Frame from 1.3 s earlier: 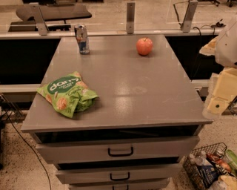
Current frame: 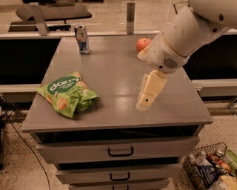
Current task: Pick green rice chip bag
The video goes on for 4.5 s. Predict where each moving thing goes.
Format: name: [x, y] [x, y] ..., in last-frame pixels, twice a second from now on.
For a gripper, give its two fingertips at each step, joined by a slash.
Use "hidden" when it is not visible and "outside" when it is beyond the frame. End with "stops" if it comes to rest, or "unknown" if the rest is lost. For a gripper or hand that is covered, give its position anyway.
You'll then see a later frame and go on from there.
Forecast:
green rice chip bag: [68, 94] [68, 94] [68, 94] [68, 94] [68, 94] [63, 96] [63, 94] [66, 88] [72, 73] [76, 63]
robot gripper: [141, 109]/[138, 56] [131, 111]/[130, 59] [121, 112]/[123, 62] [92, 117]/[97, 68] [73, 121]/[79, 74] [65, 117]/[74, 81] [63, 110]/[71, 84] [66, 99]/[73, 80] [73, 84]/[81, 66] [78, 73]/[86, 56]

